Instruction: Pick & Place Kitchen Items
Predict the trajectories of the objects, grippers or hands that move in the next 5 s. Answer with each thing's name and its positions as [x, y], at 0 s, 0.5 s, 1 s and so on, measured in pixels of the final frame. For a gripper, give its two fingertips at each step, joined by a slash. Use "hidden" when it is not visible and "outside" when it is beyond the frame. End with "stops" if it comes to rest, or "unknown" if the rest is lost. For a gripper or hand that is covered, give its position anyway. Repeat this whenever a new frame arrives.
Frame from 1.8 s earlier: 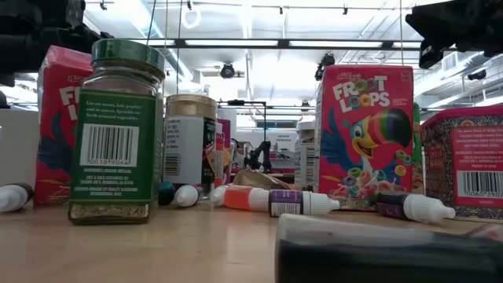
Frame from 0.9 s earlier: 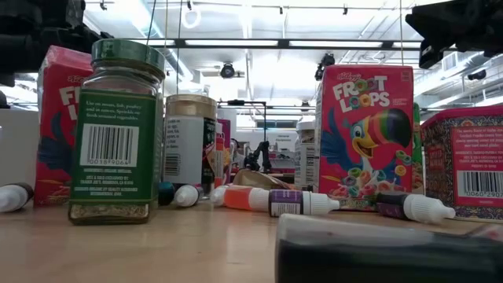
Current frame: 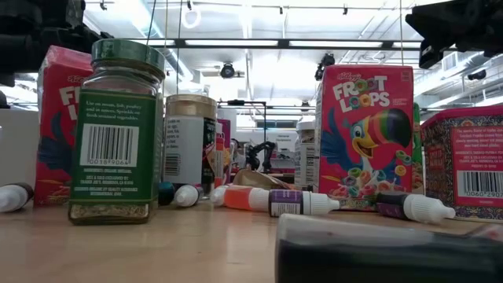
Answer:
robot's left gripper: [148, 51]/[145, 52] [148, 51]/[145, 52] [148, 51]/[145, 52] [148, 52]/[145, 52] [148, 51]/[145, 52] [145, 46]/[141, 42] [148, 32]/[145, 27] [180, 37]/[180, 27] [201, 104]/[207, 99] [209, 122]/[216, 117] [217, 109]/[224, 103]
robot's right gripper: [411, 13]/[405, 20] [411, 13]/[405, 20] [411, 13]/[405, 20] [411, 13]/[405, 20] [411, 13]/[405, 20] [411, 13]/[405, 20] [411, 13]/[405, 20] [409, 12]/[403, 18] [397, 17]/[396, 21] [389, 31]/[390, 38] [377, 41]/[380, 54]

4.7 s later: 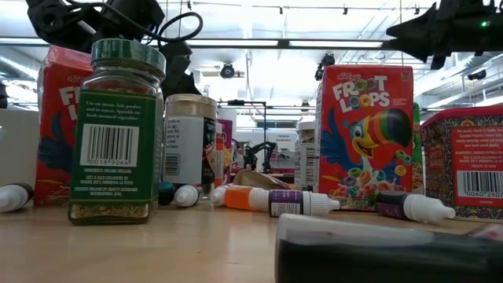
purple cereal box: [211, 155] [211, 155] [211, 155] [210, 155] [208, 155] [207, 145] [166, 75] hidden hidden hidden hidden
robot's left gripper: [210, 119]/[217, 115] [213, 116]/[221, 111] [205, 123]/[217, 118] [209, 121]/[219, 115] [202, 129]/[212, 124] [206, 115]/[211, 112] [161, 55]/[160, 48] [117, 54]/[110, 42] [92, 106]/[90, 99] [107, 124]/[107, 122] [124, 111]/[127, 110]
robot's right gripper: [384, 33]/[386, 44] [374, 42]/[376, 55] [373, 42]/[374, 54] [373, 38]/[374, 50] [373, 39]/[374, 50] [373, 37]/[375, 48] [373, 36]/[375, 47] [373, 35]/[375, 47] [371, 39]/[373, 51] [371, 36]/[372, 47] [372, 30]/[374, 41]

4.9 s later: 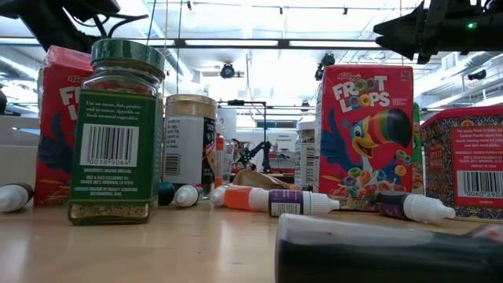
green Apple Jacks box: [391, 149] [391, 149] [391, 149] [391, 149] [391, 149] [391, 149] [391, 149] hidden hidden [337, 102] [294, 72]
white-capped vitamin bottle: [312, 157] [312, 157] [312, 157] [312, 157] [312, 157] [312, 157] [312, 157] [312, 157] [309, 157] [297, 157] [297, 157]
robot's left gripper: [120, 119]/[123, 118] [160, 68]/[161, 61] [196, 73]/[194, 62] [233, 88]/[231, 86] [243, 66]/[243, 60] [243, 66]/[243, 61] [243, 66]/[243, 60] [243, 66]/[243, 60] [243, 66]/[243, 60] [244, 63]/[245, 56] [252, 44]/[254, 35]
robot's right gripper: [372, 30]/[374, 41] [372, 30]/[374, 41] [374, 22]/[372, 34] [370, 24]/[364, 44] [366, 37]/[354, 59] [380, 60]/[360, 77] [404, 104]/[388, 118] [390, 111]/[386, 119] [380, 113]/[379, 114] [363, 60]/[362, 61] [315, 40]/[314, 41]

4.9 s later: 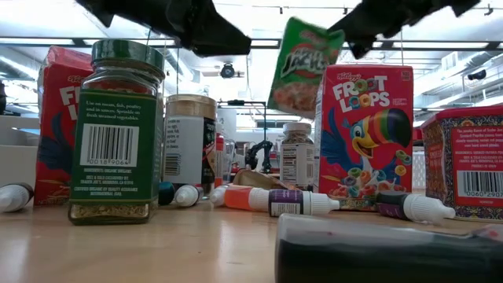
green Apple Jacks box: [304, 68] [255, 89] [251, 93] [248, 96] [246, 95] [208, 81] [155, 72] hidden hidden hidden hidden
robot's left gripper: [250, 50]/[251, 42] [254, 31]/[253, 13] [244, 62]/[244, 51] [243, 57]/[243, 56] [240, 55]/[240, 54] [206, 39]/[206, 38] [149, 39]/[149, 39] [121, 53]/[121, 52] [95, 101]/[95, 101] stops
robot's right gripper: [325, 39]/[324, 40] [272, 52]/[272, 53] [266, 54]/[266, 55] [265, 55]/[265, 56] [261, 43]/[259, 52] [255, 45]/[256, 54] [257, 49]/[257, 58] stops

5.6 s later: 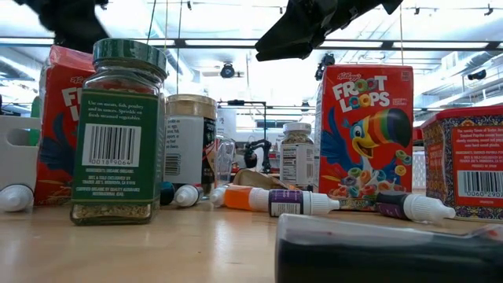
red Froot Loops box: [83, 128] [83, 128] [83, 128] [79, 132] [76, 135] [78, 150] [80, 164] [74, 165] [72, 164] [67, 171] [67, 157]
green-lidded spice jar: [120, 132] [120, 132] [120, 132] [120, 132] [120, 132] [135, 131] [147, 130] stops
white plastic bin: [49, 156] [49, 156] [49, 156] [49, 156] [49, 156] [50, 156] [52, 156] [58, 157] [60, 157] [71, 157] [78, 157]
dark dropper bottle with white cap: [16, 197] [16, 197] [16, 197] [16, 197] [16, 197] [7, 199] [0, 200] hidden hidden hidden hidden
robot's left gripper: [119, 60]/[120, 51] [146, 27]/[144, 14] [159, 48]/[151, 31] [143, 57]/[133, 36] [121, 76]/[111, 59] [112, 112]/[98, 97] [108, 134]/[94, 123] [119, 120]/[110, 116] [115, 124]/[106, 123] [92, 154]/[86, 157] [91, 134]/[91, 134]

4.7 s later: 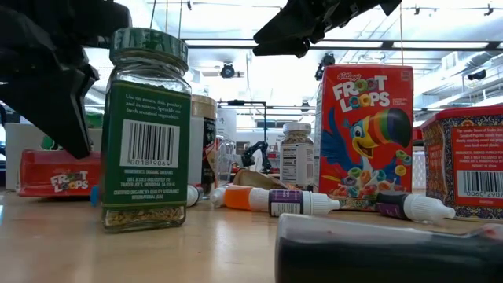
red Froot Loops box: [64, 174] [71, 135] [86, 55] [84, 74] [78, 96] [82, 75] [84, 81] [78, 112] [63, 129] [51, 141] [51, 141]
white plastic bin: [77, 157] [78, 157] [78, 157] [78, 157] [78, 157] [78, 157] [78, 157] [73, 157] [61, 157] [53, 157] [53, 157]
robot's left gripper: [85, 156]/[85, 157] [98, 89]/[97, 89] [103, 22]/[103, 22] [111, 34]/[111, 34] [89, 77]/[89, 77] [99, 42]/[99, 42] [99, 47]/[99, 47] [97, 78]/[97, 78] [90, 85]/[91, 83] [92, 86]/[95, 78] [147, 17]/[147, 6]

